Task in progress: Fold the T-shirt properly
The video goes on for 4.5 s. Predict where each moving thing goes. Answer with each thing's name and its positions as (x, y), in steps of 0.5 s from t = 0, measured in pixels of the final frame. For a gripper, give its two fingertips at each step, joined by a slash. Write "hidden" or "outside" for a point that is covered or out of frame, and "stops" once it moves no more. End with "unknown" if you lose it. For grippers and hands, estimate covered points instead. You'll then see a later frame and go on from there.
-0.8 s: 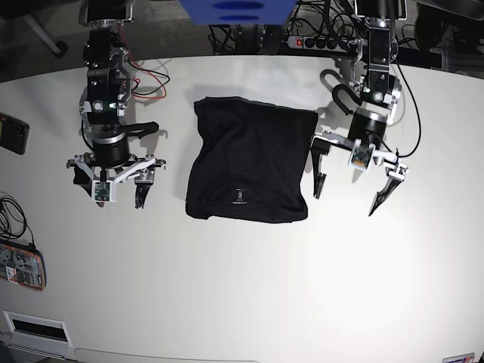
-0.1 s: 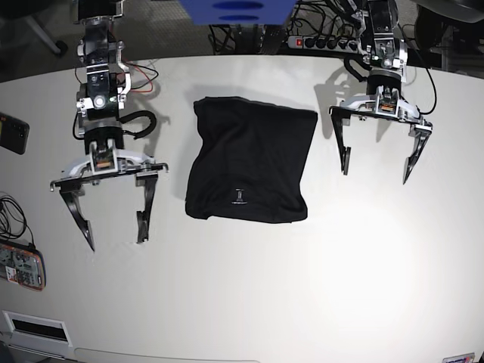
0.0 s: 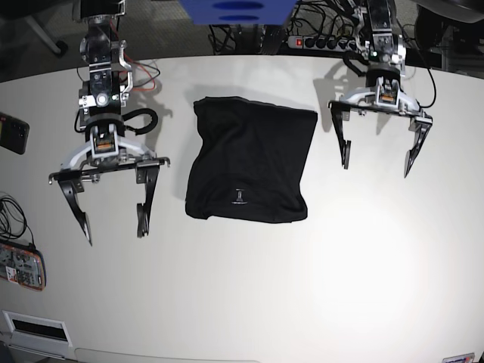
robot's left gripper: (405, 171)/(349, 164) (406, 165)/(350, 159) (406, 148)/(353, 133) (367, 83)/(319, 58) (359, 48)/(316, 20) (339, 24)/outside (329, 19)/outside (331, 16)/outside (340, 31)/(315, 9) (336, 42)/(315, 16)
robot's right gripper: (132, 240)/(87, 245) (124, 212)/(79, 216) (119, 141)/(78, 149) (127, 90)/(88, 101) (130, 42)/(94, 55) outside/(95, 10) outside/(107, 8) outside outside/(110, 10) (152, 35)/(128, 36)

